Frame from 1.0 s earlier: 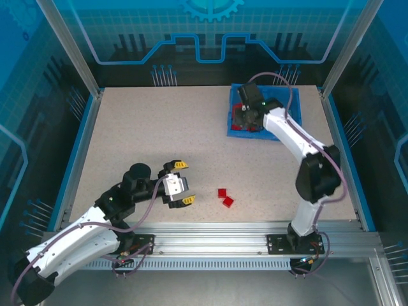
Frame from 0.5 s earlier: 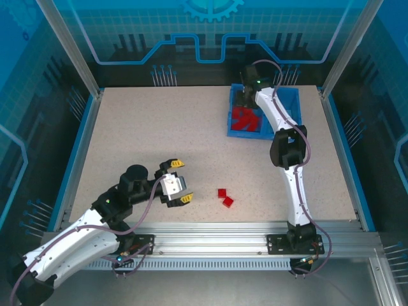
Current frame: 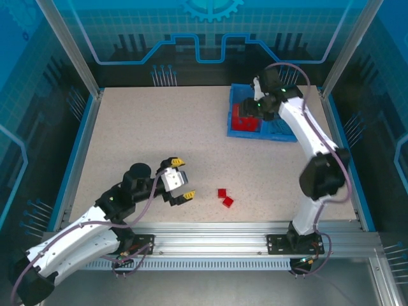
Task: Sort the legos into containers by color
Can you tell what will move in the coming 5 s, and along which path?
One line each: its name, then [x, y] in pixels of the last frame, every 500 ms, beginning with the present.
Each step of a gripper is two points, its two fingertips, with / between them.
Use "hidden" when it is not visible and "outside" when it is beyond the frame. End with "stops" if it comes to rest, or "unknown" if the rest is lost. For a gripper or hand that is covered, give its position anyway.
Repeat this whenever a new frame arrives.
red lego brick: [222, 193] [222, 193] [222, 193] [222, 193] hidden hidden hidden hidden [245, 118] stops
robot's left gripper: [184, 164]/[194, 190] [184, 165]/[205, 165] [205, 187]/[226, 184] [212, 193]/[229, 190] [215, 194]/[222, 193] [238, 143]/[246, 143] [239, 118]/[247, 120] [239, 107]/[250, 110] [200, 114]/[212, 124] [186, 174]/[189, 203] [188, 185]/[188, 212]
robot's right gripper: [242, 114]/[255, 115] [242, 161]/[256, 162] [254, 173]/[275, 178] [253, 176]/[274, 181] [248, 185]/[266, 189] [260, 171]/[281, 175] [268, 167]/[288, 173] [265, 167]/[285, 173] [236, 183]/[256, 184] [221, 197]/[242, 202] [225, 200]/[234, 203]

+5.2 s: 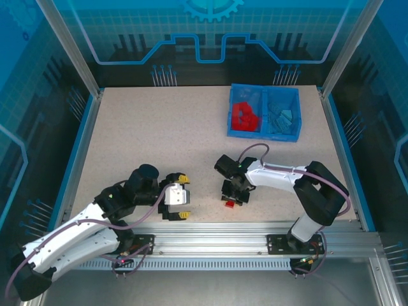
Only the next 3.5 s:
red lego brick: [229, 203] hidden [241, 114] stops
robot's left gripper: [189, 184]/[189, 211] [189, 172]/[193, 199] [180, 161]/[189, 187] [175, 158]/[187, 181] [139, 151]/[163, 158] [130, 155]/[153, 157] [137, 145]/[158, 147] [134, 144]/[155, 144]
robot's right gripper: [227, 200]/[233, 202] [231, 145]/[237, 146] [244, 102]/[250, 102] [242, 103]/[252, 103] [259, 133]/[282, 132] [266, 151]/[289, 147] [267, 144]/[289, 143] [267, 143]/[289, 142]

